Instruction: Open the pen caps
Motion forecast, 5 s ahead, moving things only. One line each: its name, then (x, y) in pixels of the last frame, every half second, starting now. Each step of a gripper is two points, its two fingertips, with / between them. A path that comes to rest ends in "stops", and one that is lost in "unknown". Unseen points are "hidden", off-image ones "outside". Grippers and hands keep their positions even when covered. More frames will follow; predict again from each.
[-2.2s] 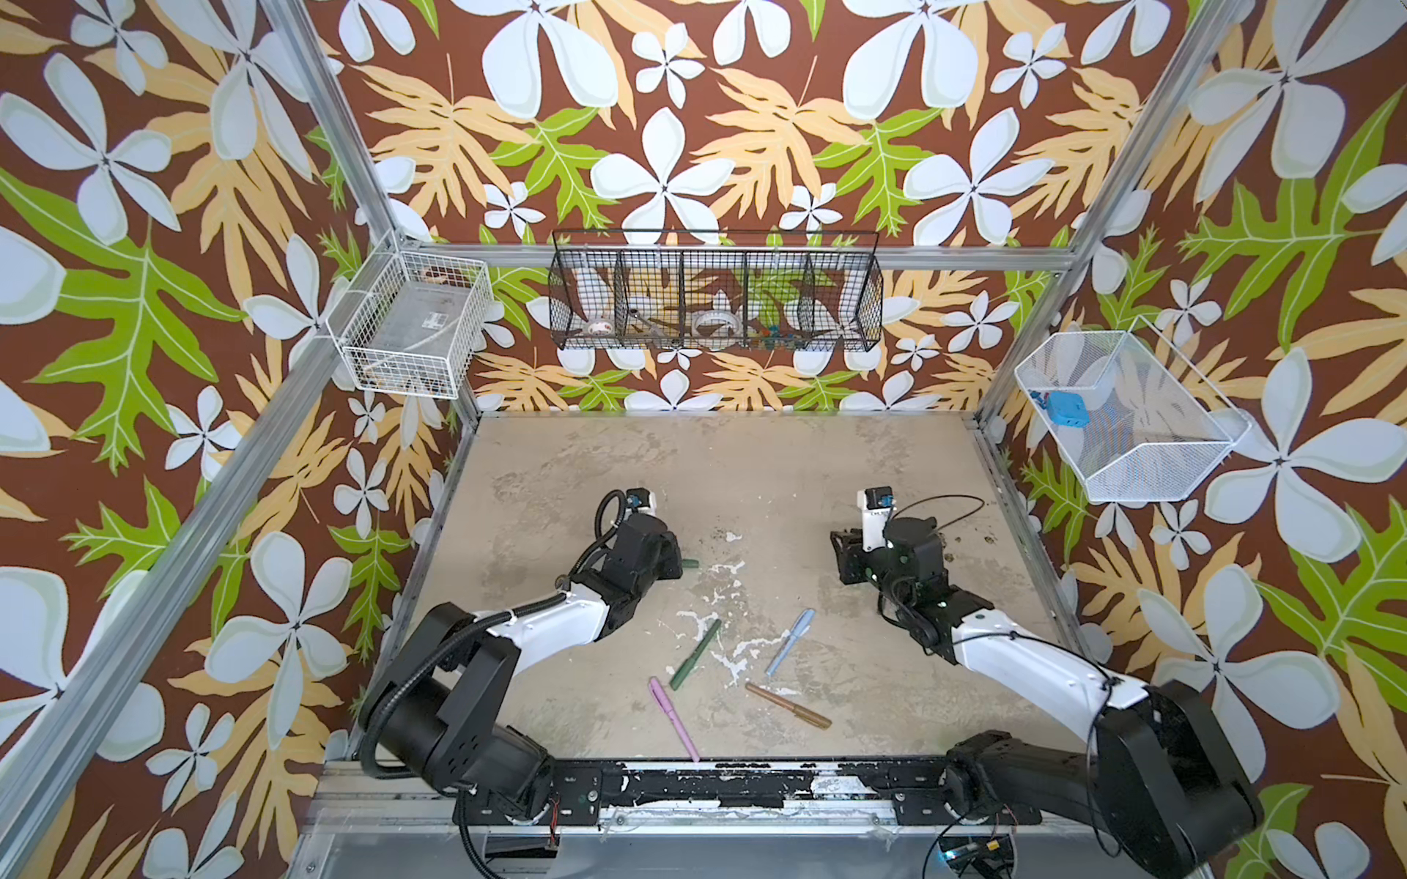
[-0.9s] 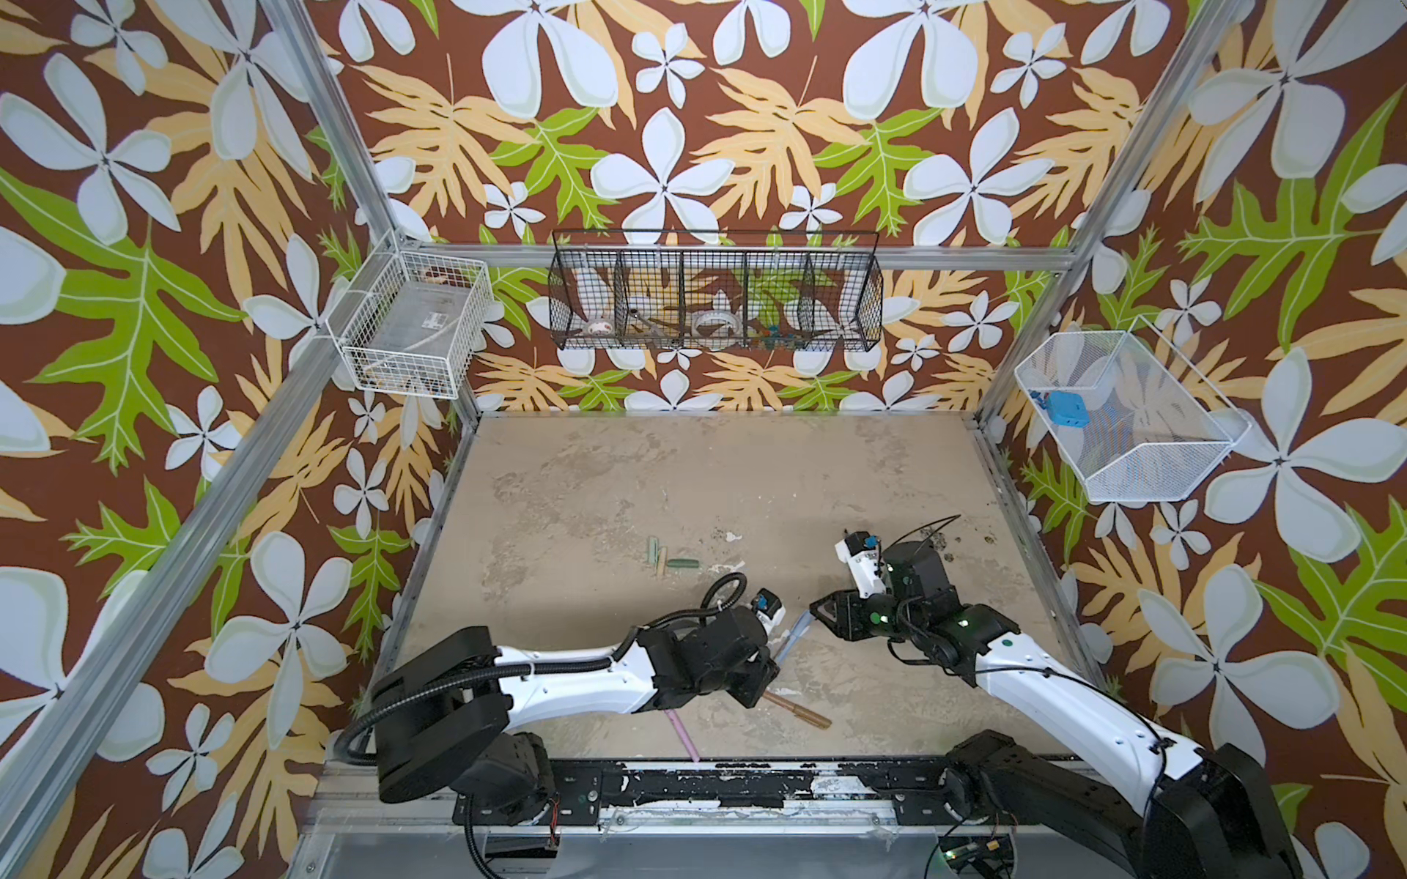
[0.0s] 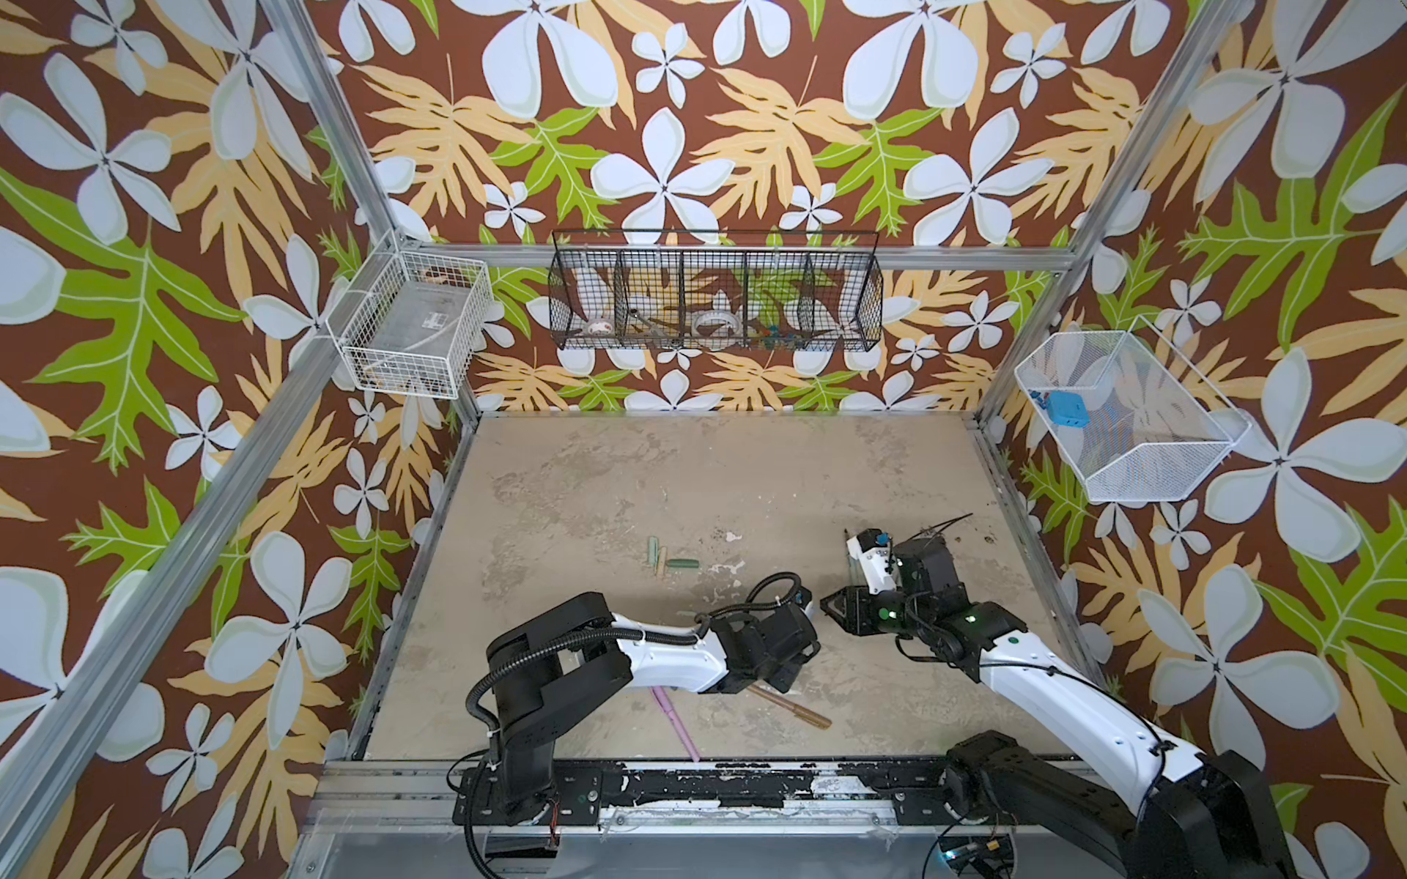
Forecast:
light blue pen body: hidden hidden (725, 514) (719, 524) (726, 540) (730, 546) (733, 551) (737, 556) (735, 555) (719, 562) (702, 570)
light blue pen cap: hidden hidden (732, 477) (726, 487) (734, 504) (736, 509) (740, 515) (745, 521) (738, 519) (717, 529) (697, 541)
robot's left gripper: (782, 650)/(790, 656) (770, 637)/(776, 641) (742, 544)/(748, 545) (711, 523)/(716, 524) (722, 543)/(726, 546) (726, 549)/(730, 552) (735, 556)/(738, 559) (739, 558)/(741, 561) (724, 543)/(740, 560) (697, 531)/(715, 542) (693, 530)/(709, 536)
robot's right gripper: (821, 605)/(834, 604) (823, 602)/(836, 602) (812, 565)/(823, 564) (771, 536)/(778, 530) (744, 573)/(748, 562) (730, 584)/(734, 572) (725, 592)/(727, 582) (725, 587)/(726, 582) (724, 578)/(725, 577) (711, 585)/(712, 583) (702, 594)/(703, 592)

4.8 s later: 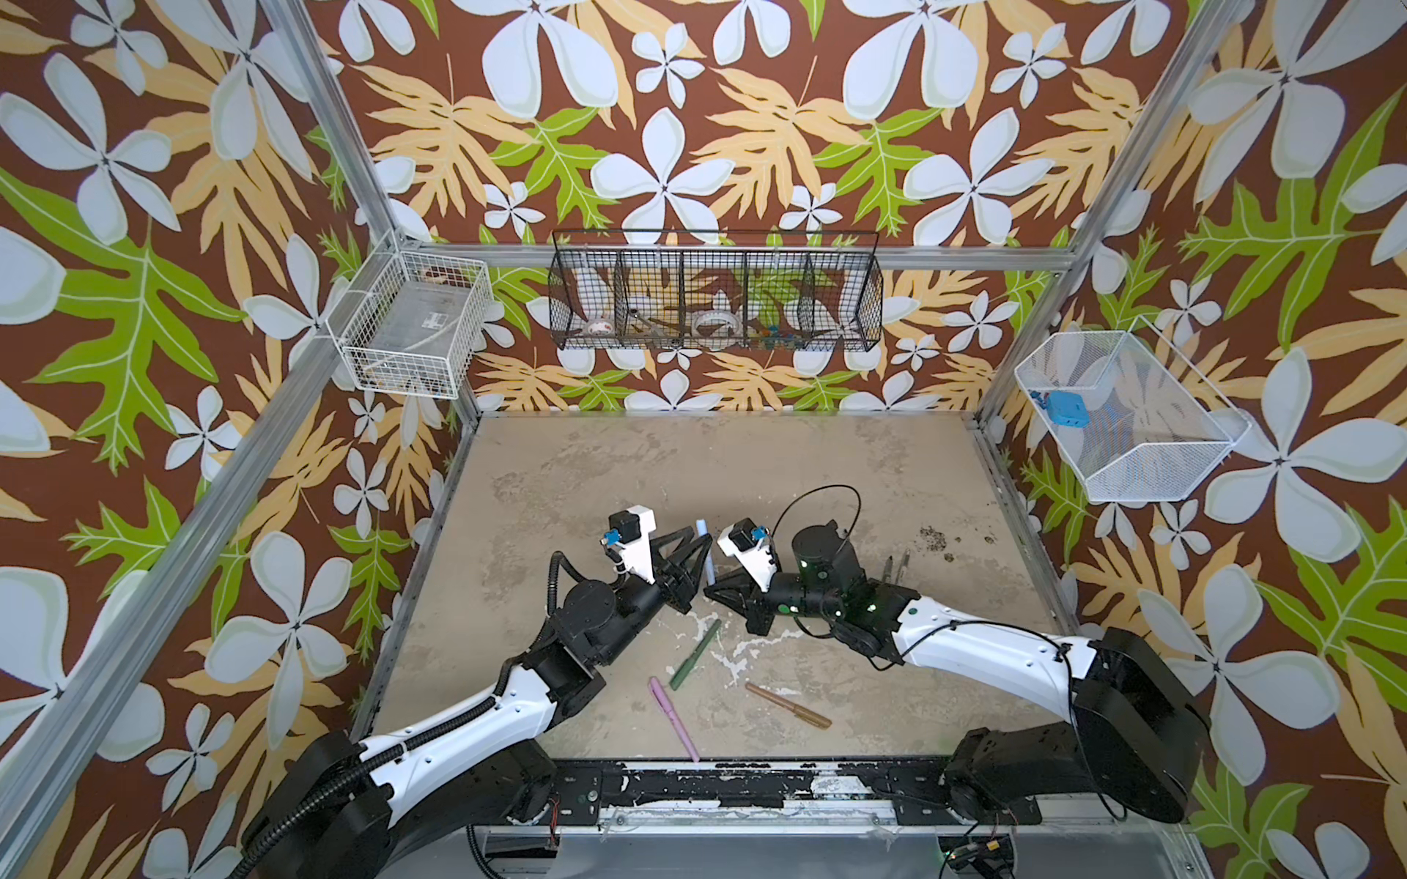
light blue pen cap: (703, 536) (690, 545) (693, 545) (718, 557) (721, 560) (717, 559) (712, 559) (706, 562) (700, 562) stops
robot's left gripper: (693, 530)/(710, 537) (697, 531)/(704, 534) (700, 534)/(706, 537) (732, 550)/(736, 554) (736, 553)/(741, 558) (729, 550)/(734, 554) (723, 549)/(727, 553) (719, 552)/(723, 556) (712, 551)/(716, 555) (702, 545)/(707, 548) (698, 545)/(703, 547)
robot's right gripper: (706, 590)/(707, 589) (700, 596)/(701, 594) (703, 604)/(720, 577) (721, 591)/(734, 567) (718, 591)/(722, 581) (717, 590)/(718, 586) (713, 590)/(714, 587) (707, 596)/(708, 593) (702, 596)/(703, 593) stops

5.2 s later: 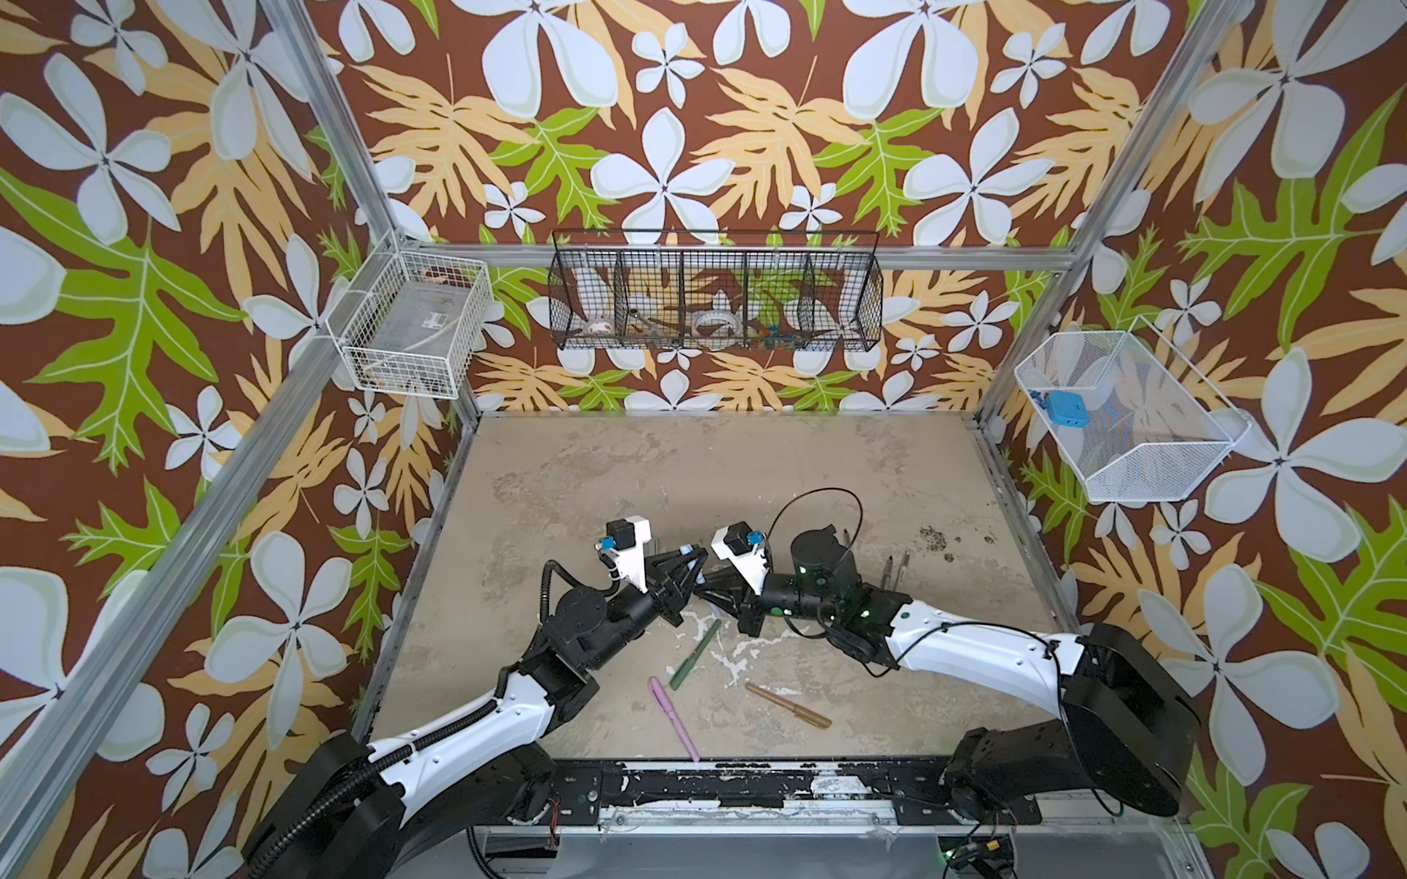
light blue pen body: (697, 582) (702, 589) (707, 596) (712, 602) (730, 580) (779, 555) (825, 546) (829, 551) (826, 560) (824, 565) hidden
light blue pen cap: (688, 558) (680, 553) (672, 548) (664, 543) (655, 530) (646, 525) hidden hidden hidden hidden hidden
robot's left gripper: (697, 547)/(702, 549) (693, 550)/(698, 552) (690, 552)/(695, 555) (676, 533)/(681, 535) (664, 522)/(670, 522) (647, 526)/(653, 525) (642, 534)/(648, 533) (638, 544)/(644, 542) (636, 550)/(644, 548) stops
robot's right gripper: (696, 590)/(697, 587) (692, 596)/(693, 592) (692, 600)/(693, 597) (709, 610)/(711, 608) (725, 588)/(727, 586) (771, 555)/(773, 554) (820, 551)/(824, 550) (821, 558)/(824, 558) (819, 559)/(822, 559) (816, 560)/(825, 559) (815, 558)/(833, 556)

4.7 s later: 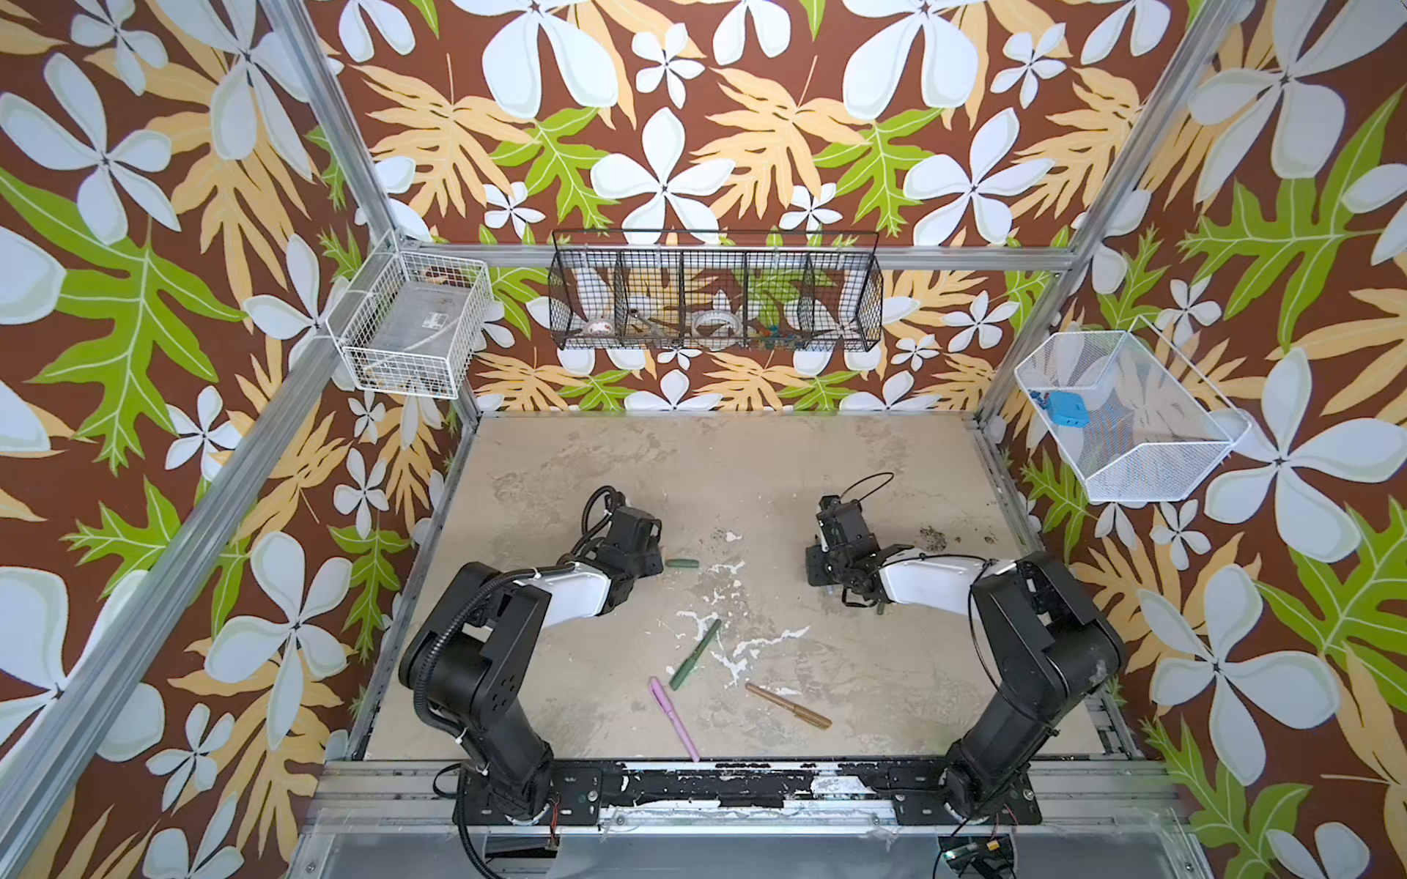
brown pen: (789, 705) (789, 705) (789, 705) (789, 705) (789, 705) (789, 705) (789, 705) (789, 705) (787, 701) (746, 622) (705, 543)
robot's left gripper: (633, 551)/(648, 548) (629, 539)/(652, 534) (687, 551)/(712, 554) (743, 639)/(760, 659) (764, 684)/(767, 713) (773, 690)/(771, 713) (779, 691)/(775, 710) (788, 700)/(786, 709) (783, 696)/(782, 703) (762, 575)/(766, 581) (704, 528)/(709, 531)
robot's right gripper: (815, 560)/(827, 559) (812, 551)/(831, 549) (786, 552)/(807, 547) (784, 591)/(804, 583) (804, 611)/(822, 609) (809, 632)/(828, 631) (809, 632)/(828, 631) (810, 631)/(828, 630) (815, 621)/(833, 620) (832, 558)/(847, 561) (761, 552)/(775, 544)

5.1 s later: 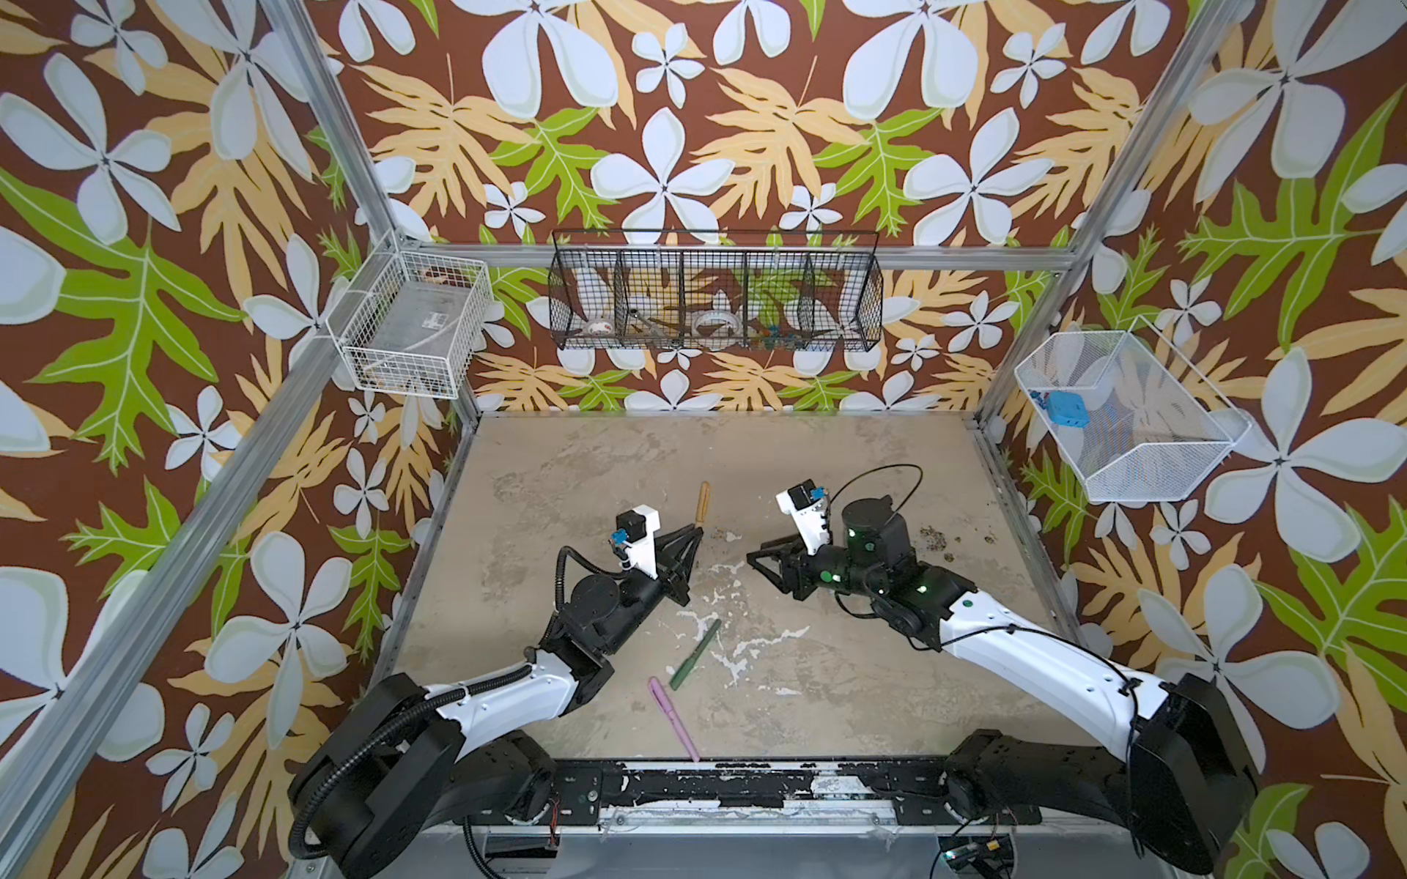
brown pen: (697, 527) (706, 544) (715, 561) (723, 578) (727, 576) (709, 612) (651, 712) (594, 760) stops
robot's left gripper: (697, 529)/(702, 531) (706, 553)/(710, 556) (717, 559)/(720, 563) (725, 572)/(728, 575) (734, 567)/(737, 571) (732, 565)/(735, 570) (730, 562)/(734, 567) (690, 524)/(713, 530) (666, 538)/(693, 537) (620, 587)/(661, 579) (593, 622)/(635, 600)
robot's right gripper: (749, 557)/(761, 548) (737, 582)/(745, 569) (725, 595)/(732, 582) (720, 600)/(725, 590) (722, 602)/(727, 591) (726, 608)/(731, 593) (729, 604)/(735, 589) (736, 589)/(746, 576) (730, 587)/(742, 574) (735, 601)/(750, 587) (738, 614)/(754, 601)

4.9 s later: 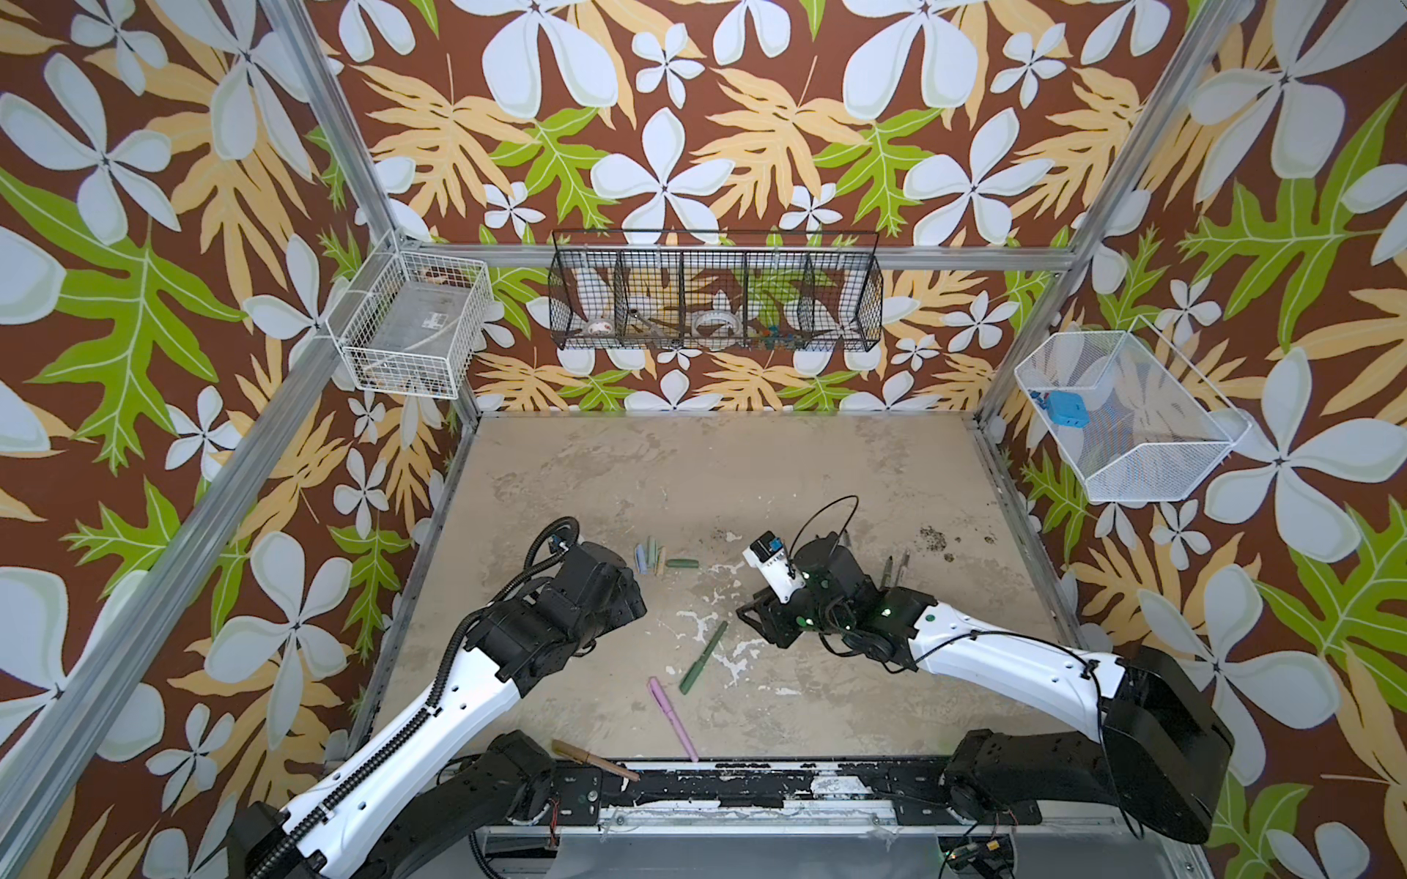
brown pen: (594, 760) (594, 760) (594, 760) (594, 760) (594, 760) (594, 760) (594, 758) (607, 718) (620, 678) (636, 548) (672, 524)
robot's left gripper: (594, 609)/(638, 589) (573, 698)/(608, 666) (570, 742)/(606, 699) (565, 743)/(605, 701) (567, 755)/(611, 711) (574, 760)/(615, 715) (581, 761)/(614, 721) (604, 740)/(614, 726) (614, 692)/(618, 688) (626, 530)/(631, 527) (677, 495)/(682, 495)
robot's right gripper: (738, 614)/(754, 600) (746, 611)/(761, 599) (745, 610)/(760, 599) (747, 608)/(761, 599) (750, 606)/(764, 598) (750, 605)/(763, 597) (751, 603)/(763, 595) (751, 604)/(763, 596) (752, 602)/(764, 594) (757, 590)/(770, 580) (753, 571)/(766, 561)

